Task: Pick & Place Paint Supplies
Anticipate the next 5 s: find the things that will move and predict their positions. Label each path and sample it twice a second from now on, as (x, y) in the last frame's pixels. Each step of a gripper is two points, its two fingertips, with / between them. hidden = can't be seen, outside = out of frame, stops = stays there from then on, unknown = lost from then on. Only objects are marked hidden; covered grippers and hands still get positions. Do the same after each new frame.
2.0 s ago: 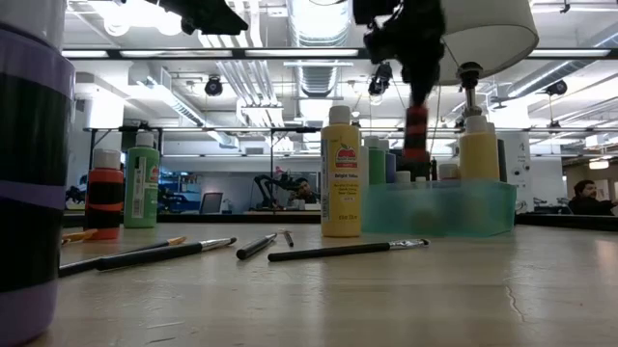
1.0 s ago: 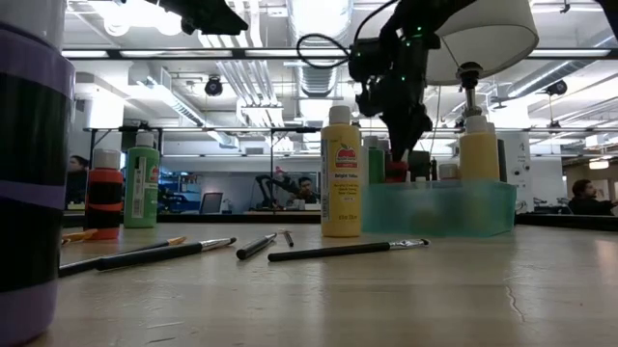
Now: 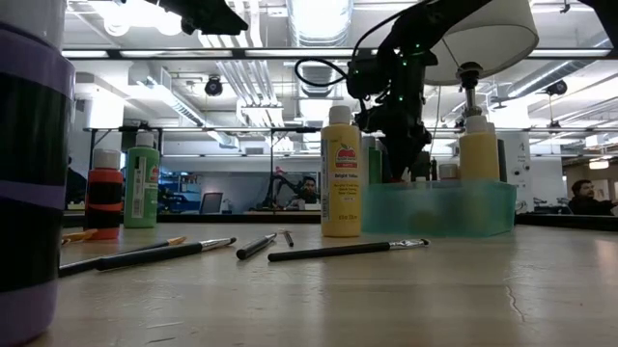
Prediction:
robot's right gripper: (396, 180)/(400, 180) (387, 168)/(395, 170) (398, 108)/(396, 113) (417, 88)/(406, 90) (409, 88)/(403, 89) (415, 91)/(396, 93) (424, 102)/(401, 104) (430, 131)/(409, 133) (427, 164)/(401, 162) (436, 195)/(410, 191) (439, 221)/(411, 217)

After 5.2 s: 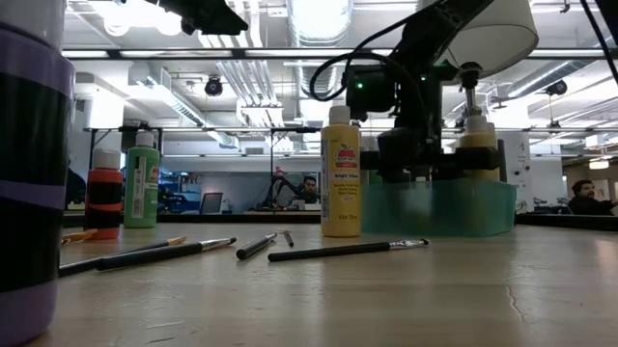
yellow paint bottle with black stripes: (426, 221) (424, 215) (415, 186) (413, 124) (437, 47) (530, 132) (558, 222) (550, 228) (544, 228) stops
robot's right gripper: (432, 222)/(405, 220) (426, 218)/(412, 217) (411, 189)/(398, 187) (403, 119)/(391, 119) (426, 32)/(412, 41) (511, 138)/(490, 142) (546, 224)/(523, 221) (557, 218)/(508, 213) (543, 81)/(506, 94) (520, 0)/(528, 20) (501, 59)/(533, 64)

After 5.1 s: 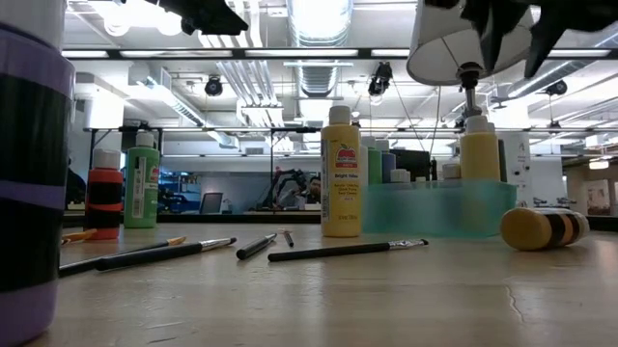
yellow paint bottle with black stripes: (544, 228) (544, 228) (544, 228) (544, 228) (548, 229) (562, 229) (576, 229) (581, 229) (557, 211) (468, 120) hidden
robot's right gripper: (491, 74)/(526, 80) (498, 131)/(546, 137) (506, 146)/(551, 149) (496, 176)/(543, 176) (508, 207)/(554, 205) (518, 207)/(577, 206) (552, 219)/(606, 216) (552, 241)/(614, 239) (549, 244)/(586, 244) (451, 137)/(480, 146) outside/(354, 4)

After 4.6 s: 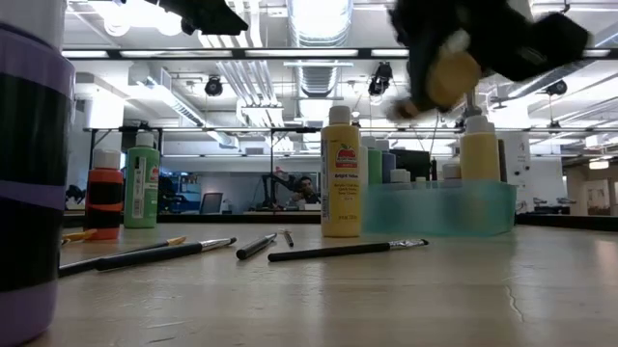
robot's left gripper: (239, 32)/(246, 26) (240, 28)/(248, 20) (246, 47)/(254, 26) outside outside outside outside outside outside stops
robot's right gripper: (417, 96)/(441, 109) outside outside outside outside outside outside outside outside outside outside

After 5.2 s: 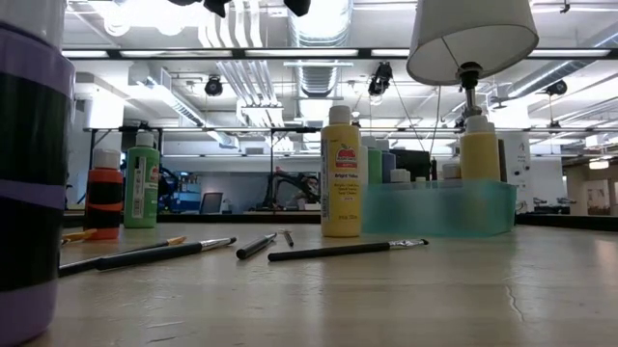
robot's left gripper: outside outside (296, 0)/outside outside outside outside outside outside outside stops

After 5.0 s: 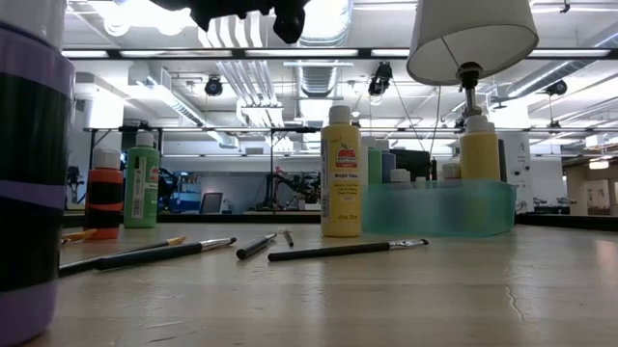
yellow paint bottle with black stripes: hidden hidden hidden hidden (380, 40) (389, 102) (387, 131) (385, 161) (381, 155) (377, 150) (374, 146)
robot's left gripper: outside outside outside outside (282, 29)/(277, 6) (280, 32)/(277, 12) (279, 34)/(278, 16) stops
robot's right gripper: outside outside outside outside (374, 23)/(385, 26) (382, 105)/(395, 106) (383, 143)/(394, 143) (374, 144)/(385, 143) (375, 104)/(386, 104) (366, 94)/(379, 96) (372, 127)/(385, 128)

